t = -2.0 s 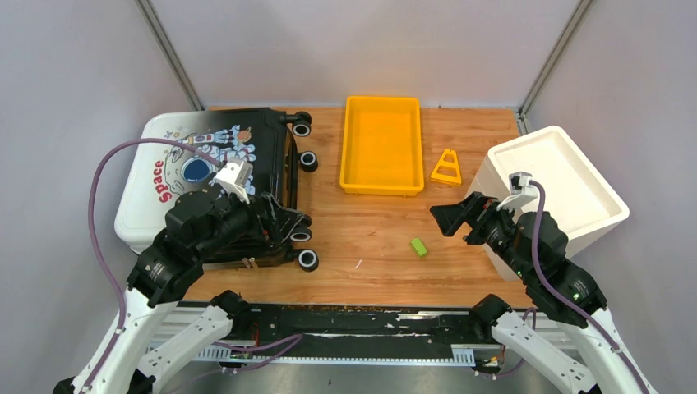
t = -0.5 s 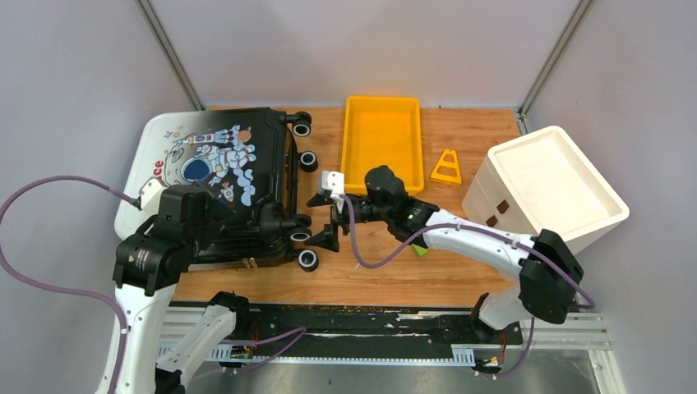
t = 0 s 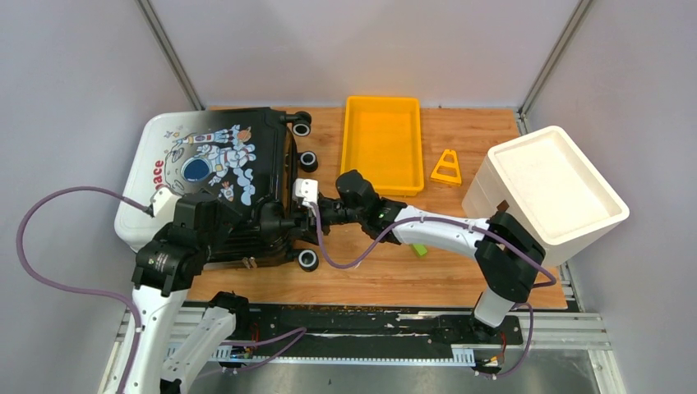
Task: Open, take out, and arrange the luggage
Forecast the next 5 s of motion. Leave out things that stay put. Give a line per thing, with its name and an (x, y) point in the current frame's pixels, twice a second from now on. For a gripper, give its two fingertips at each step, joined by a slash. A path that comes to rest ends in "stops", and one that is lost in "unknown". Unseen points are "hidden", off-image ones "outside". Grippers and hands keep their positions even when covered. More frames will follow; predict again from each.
space-print suitcase: (212, 187) (216, 176) (221, 162) (220, 160) (218, 158) (218, 157) (218, 156) (219, 154) stops
robot's left gripper: (208, 240)/(231, 212) (210, 222)/(232, 195) (218, 205)/(240, 180) (211, 200)/(242, 184) (211, 204)/(245, 194) (186, 215)/(221, 200) stops
robot's right gripper: (289, 235)/(291, 213) (287, 222)/(291, 204) (293, 202)/(296, 185) (292, 199)/(302, 171) (298, 205)/(312, 200) (263, 234)/(276, 225) (262, 233)/(273, 223) (290, 209)/(302, 201) (307, 184)/(320, 178) (303, 188)/(317, 183) (270, 223)/(282, 216)

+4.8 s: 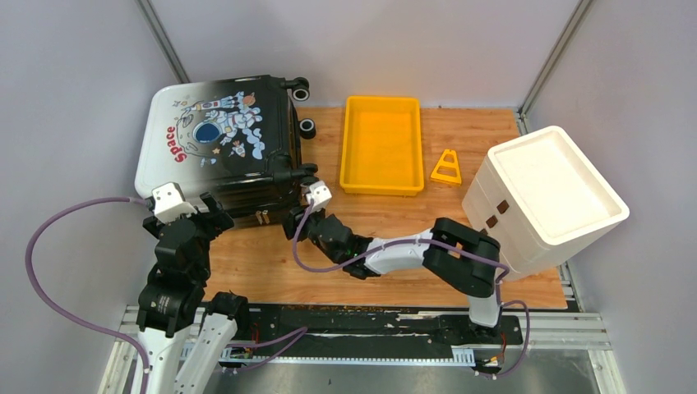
robot's right gripper: (280, 214)/(292, 209) (260, 223)/(270, 216) (260, 217)/(268, 213) (268, 215)/(271, 214) (283, 215)/(285, 213) (290, 214)/(291, 214) (284, 212)/(286, 211) (278, 215)/(282, 211) (286, 214)/(287, 213) (301, 208)/(302, 207) (279, 218)/(292, 207)

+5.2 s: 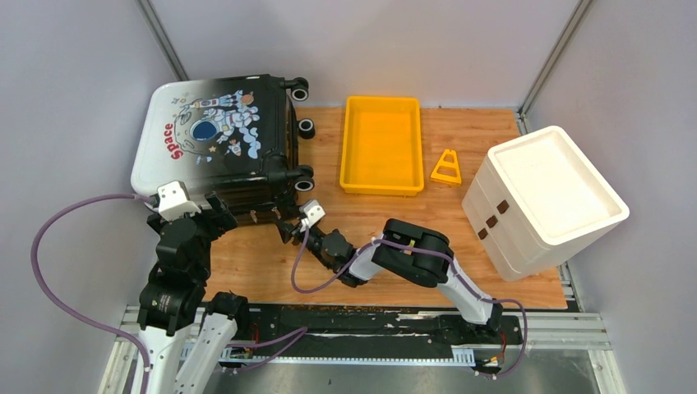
robot's left gripper: (187, 214)/(223, 201) (187, 214)/(223, 201) (187, 214)/(222, 201) (187, 214)/(222, 201) (188, 214)/(223, 200) (192, 213)/(228, 201) (226, 196)/(255, 199) (279, 167)/(296, 195) (295, 155)/(304, 187) (303, 166)/(307, 191) (306, 173)/(308, 191)
robot's right gripper: (275, 216)/(288, 206) (272, 219)/(284, 212) (270, 218)/(283, 212) (274, 215)/(283, 210) (276, 213)/(279, 211) (283, 214)/(284, 213) (292, 212)/(293, 211) (294, 211)/(295, 210) stops

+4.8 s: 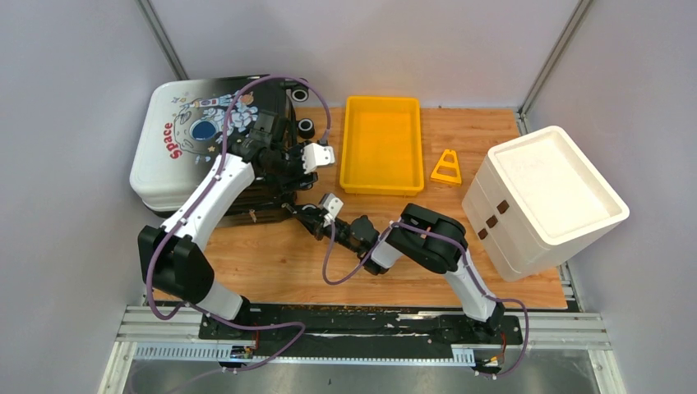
space-print suitcase: (218, 149) (220, 155) (220, 161) (219, 167) (217, 171) (218, 172) (221, 173) (222, 173) (224, 172) (228, 171) (232, 166)
robot's left gripper: (305, 170)/(308, 188) (307, 180)/(310, 197) (303, 192)/(307, 210) (296, 201)/(302, 220) (289, 210)/(296, 229) (292, 212)/(299, 231) (308, 220)/(308, 220) (271, 193)/(292, 202) (237, 229)/(256, 210) (235, 229)/(250, 207) (207, 212)/(217, 191)
robot's right gripper: (296, 211)/(297, 210) (308, 209)/(309, 208) (313, 203)/(314, 201) (312, 184)/(313, 183) (316, 162)/(317, 161) (322, 157)/(323, 156) (329, 158)/(330, 157) (330, 159)/(331, 158) (332, 161)/(333, 160) (337, 165)/(338, 164) (334, 166)/(335, 166)

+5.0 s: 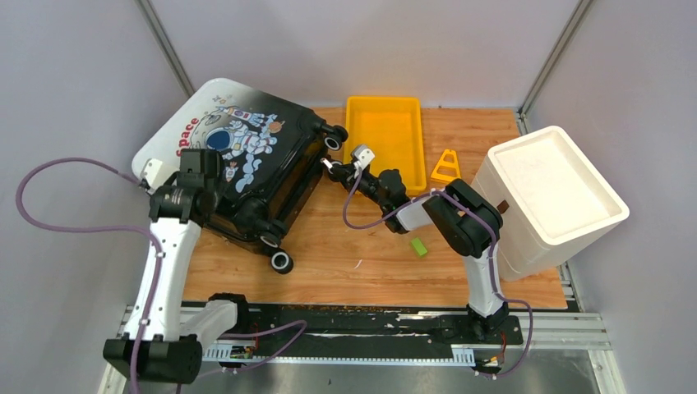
robot's left gripper: (202, 210)/(213, 188) (210, 231)/(223, 208) (257, 233)/(273, 209) (268, 244)/(283, 222) (269, 242)/(281, 225) (243, 243)/(255, 227) (236, 246)/(248, 229) (232, 248)/(245, 232) (232, 247)/(247, 232) (227, 250)/(243, 237) (222, 247)/(241, 237)
robot's right gripper: (333, 167)/(334, 166) (331, 167)/(332, 166) (330, 168)/(331, 167) (330, 168)/(331, 167) (328, 169)/(329, 168) (325, 174)/(326, 173) (332, 168)/(333, 167) (336, 156)/(337, 156) (334, 150)/(335, 149) (350, 131)/(370, 125) (326, 136)/(342, 126)

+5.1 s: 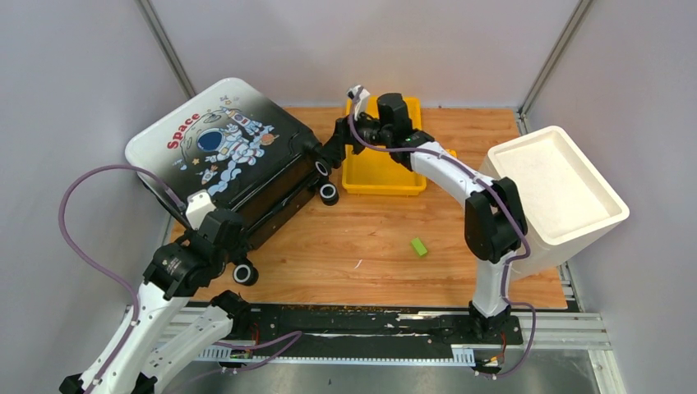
space-print suitcase: (224, 165) (228, 164) (231, 161) (235, 160) (236, 163) (236, 167) (234, 171) (234, 173) (237, 172) (240, 164) (241, 160)
robot's left gripper: (222, 246)/(242, 237) (216, 241)/(238, 235) (205, 234)/(228, 230) (195, 229)/(216, 224) (174, 212)/(193, 201) (167, 212)/(186, 199) (170, 201)/(190, 187) (214, 248)/(219, 237) (207, 243)/(210, 238) (183, 224)/(191, 217) (209, 197)/(242, 192)
robot's right gripper: (319, 152)/(334, 141) (318, 177)/(328, 170) (321, 184)/(330, 178) (320, 194)/(331, 186) (317, 204)/(328, 196) (309, 218)/(321, 210) (296, 234)/(309, 229) (296, 237)/(309, 231) (287, 261)/(299, 253) (269, 261)/(272, 257) (331, 230)/(334, 226)

